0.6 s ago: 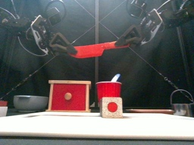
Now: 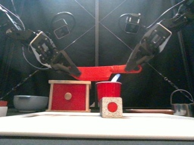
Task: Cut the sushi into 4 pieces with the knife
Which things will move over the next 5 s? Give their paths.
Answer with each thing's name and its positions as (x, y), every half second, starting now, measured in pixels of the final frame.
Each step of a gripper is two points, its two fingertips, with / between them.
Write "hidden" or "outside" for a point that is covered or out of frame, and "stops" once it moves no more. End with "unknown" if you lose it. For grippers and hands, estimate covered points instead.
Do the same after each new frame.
red plastic knife: (103, 72) (108, 84) (113, 95) (115, 103) (115, 102) (114, 95) (114, 89) (114, 89) (115, 94) (115, 105) (115, 104)
left gripper: (80, 75)/(79, 73) (83, 86)/(82, 84) (86, 97)/(85, 96) (88, 106)/(87, 104) (88, 105)/(87, 103) (87, 98)/(86, 96) (87, 91)/(86, 89) (87, 91)/(86, 89) (87, 97)/(86, 96) (86, 109)/(85, 108) (88, 108)/(87, 106)
right gripper: (126, 71)/(125, 69) (132, 83)/(131, 81) (138, 95)/(137, 93) (141, 104)/(139, 102) (141, 103)/(140, 101) (141, 96)/(139, 94) (140, 90)/(139, 88) (140, 90)/(138, 88) (141, 95)/(139, 93) (143, 107)/(141, 105) (143, 105)/(141, 103)

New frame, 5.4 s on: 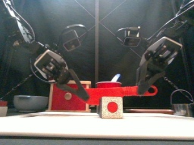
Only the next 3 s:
red plastic knife: (115, 95) (116, 92) (117, 88) (119, 97) (121, 104) (118, 92) (115, 83)
left gripper: (88, 99)/(87, 98) (88, 95)/(87, 94) (88, 91)/(86, 89) (90, 100)/(88, 98) (92, 107)/(90, 105) (92, 92)/(90, 91) (92, 80)/(90, 79)
right gripper: (140, 94)/(139, 92) (142, 92)/(141, 90) (145, 89)/(143, 87) (149, 98)/(147, 96) (152, 105)/(150, 103) (148, 95)/(145, 93) (144, 86)/(142, 84)

